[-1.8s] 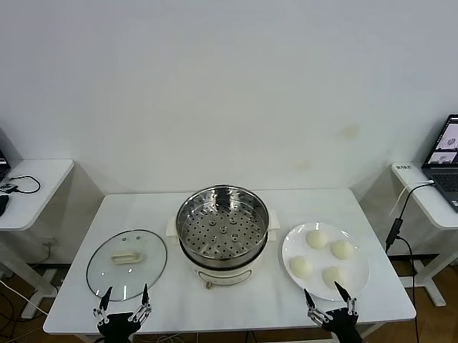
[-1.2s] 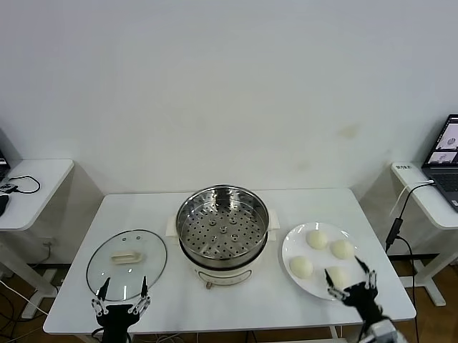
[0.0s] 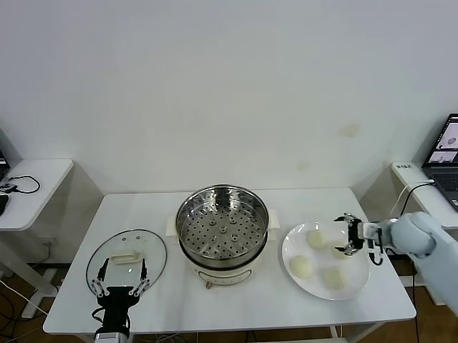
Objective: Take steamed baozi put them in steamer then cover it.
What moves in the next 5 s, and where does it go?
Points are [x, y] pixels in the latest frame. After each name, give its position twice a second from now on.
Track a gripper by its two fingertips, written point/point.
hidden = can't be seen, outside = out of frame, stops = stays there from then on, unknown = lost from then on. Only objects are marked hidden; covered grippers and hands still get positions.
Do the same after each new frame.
white baozi: [317, 239] [317, 239] [317, 239] [316, 238] [316, 237] [315, 212] [283, 194] [240, 186] [226, 198] [219, 206] [218, 207]
robot's left gripper: [109, 257]/[145, 258] [105, 257]/[141, 257] [103, 255]/[139, 256] [103, 255]/[139, 255] [103, 254]/[140, 255] [105, 252]/[141, 254] [102, 249]/[138, 250] [96, 249]/[133, 249] [93, 246]/[131, 246] [92, 245]/[130, 245] [90, 244]/[128, 244]
robot's right gripper: [326, 225]/[328, 250] [316, 228]/[320, 252] [317, 227]/[321, 249] [317, 230]/[320, 248] [319, 228]/[322, 244] [315, 196]/[318, 214] [265, 169]/[272, 188] [220, 188]/[232, 204] [215, 198]/[230, 209] [210, 199]/[232, 212] [225, 181]/[244, 201]

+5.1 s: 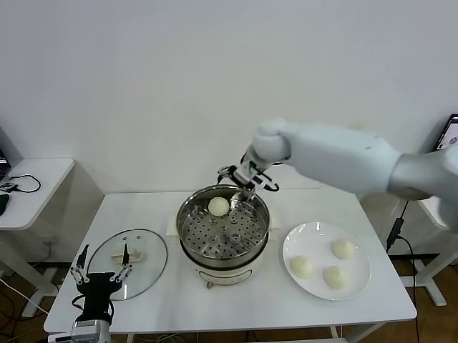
white baozi: [301, 267] [301, 267] [301, 267] [301, 267] [301, 267] [300, 264] [291, 245] [280, 222] [269, 199] [238, 205] [202, 219]
robot's left gripper: [90, 243]/[129, 243] [92, 241]/[130, 242] [91, 244]/[129, 245] [88, 244]/[126, 245] [86, 244]/[125, 245] [86, 243]/[124, 244] [87, 242]/[125, 243] [88, 239]/[127, 240] [86, 237]/[125, 238] [79, 233]/[119, 234] [77, 233]/[118, 233]
robot's right gripper: [234, 179]/[252, 201] [295, 199]/[307, 226] [312, 237]/[321, 265] [309, 252]/[318, 278] [300, 254]/[308, 279] [298, 256]/[304, 276] [306, 249]/[312, 269] [308, 213]/[314, 235] [261, 185]/[266, 208] [218, 201]/[222, 223] [201, 213]/[204, 235]

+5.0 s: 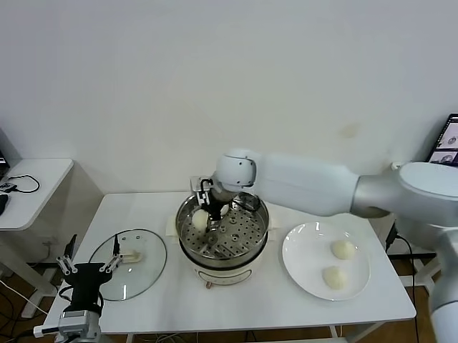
white baozi: [335, 277] [335, 277] [335, 277] [335, 277] [335, 277] [335, 277] [335, 277] [335, 277] [335, 272] [334, 260] [315, 207]
robot's left gripper: [77, 233]/[118, 233] [77, 233]/[118, 233] [79, 232]/[120, 232] [85, 234]/[125, 235] [85, 236]/[125, 237] [84, 239]/[124, 240] [84, 240]/[123, 240] [84, 240]/[123, 241] [83, 239]/[123, 240] stops
robot's right gripper: [201, 213]/[204, 235] [199, 212]/[202, 237] [223, 195]/[230, 221] [287, 207]/[299, 234] [327, 245]/[338, 272] [335, 260]/[345, 287] [334, 262]/[344, 289] [333, 265]/[341, 289] [333, 267]/[339, 285] [332, 244]/[338, 263] [305, 192]/[310, 211]

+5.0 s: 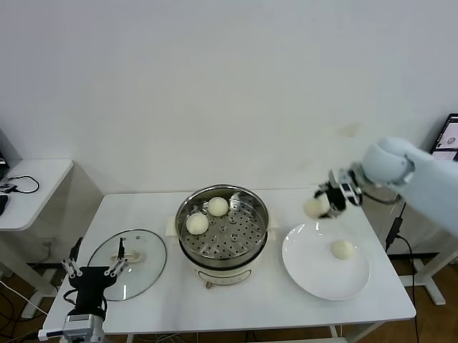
white baozi: [315, 207] [258, 193] [228, 218] [212, 237] [213, 243] stops
robot's left gripper: [83, 236]/[123, 237] [79, 236]/[119, 236] [74, 236]/[116, 236] [73, 236]/[115, 235] [74, 237]/[116, 236] [75, 235]/[116, 235] [80, 232]/[121, 233] [82, 233]/[122, 234] [79, 236]/[120, 237] stops
robot's right gripper: [305, 192]/[310, 211] [246, 189]/[255, 208] [214, 218]/[228, 232] [204, 236]/[222, 246] [202, 238]/[228, 249] [214, 214]/[239, 229] [273, 194]/[287, 220] [326, 220]/[334, 246] [347, 233]/[353, 258] [343, 237]/[348, 260] [342, 241]/[345, 259]

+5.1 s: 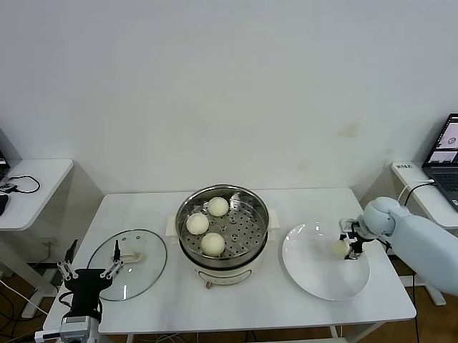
white baozi: [342, 248] [344, 239] [316, 198] [266, 196] [238, 215] [235, 224] stops
robot's left gripper: [78, 238]/[119, 239] [79, 237]/[120, 238] [84, 235]/[124, 236] [84, 234]/[124, 235] [82, 233]/[122, 234] [82, 233]/[122, 234] [82, 234]/[122, 235] [80, 236]/[120, 235] [81, 245]/[120, 244] [88, 250]/[116, 262] [107, 253]/[117, 270]
robot's right gripper: [342, 241]/[345, 258] [343, 228]/[346, 245] [310, 188]/[313, 206] [259, 189]/[260, 209] [240, 211]/[239, 230] [238, 216]/[238, 236] [241, 201]/[240, 227] [244, 172]/[232, 198] [285, 150]/[261, 166] [353, 199]/[325, 203] [377, 233]/[347, 234]

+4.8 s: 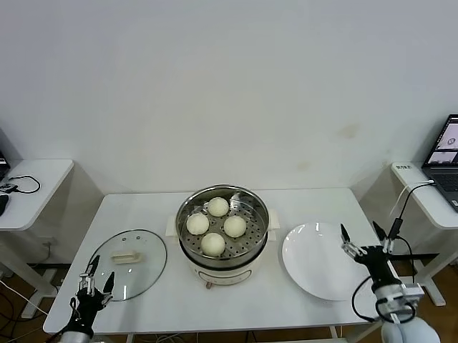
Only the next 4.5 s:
glass lid with cream handle: [127, 264] [127, 264] [127, 264] [126, 264] [125, 264] [119, 260] [111, 255] [117, 246] [142, 230] [168, 215]
robot's left gripper: [101, 254]/[117, 270] [110, 248]/[117, 266] [115, 239]/[121, 256] [121, 232]/[126, 250] [123, 229]/[128, 245] [124, 235]/[125, 240] [118, 233]/[119, 234] [97, 214]/[98, 216] [121, 192]/[122, 194] [163, 183]/[164, 185]
robot's right gripper: [373, 223]/[343, 224] [380, 244]/[349, 244] [378, 254]/[346, 254] [377, 258]/[346, 258] [375, 260]/[344, 260] [370, 260]/[339, 260] [366, 258]/[335, 259] [361, 256]/[330, 259] [356, 259]/[325, 262] [345, 263]/[315, 268]

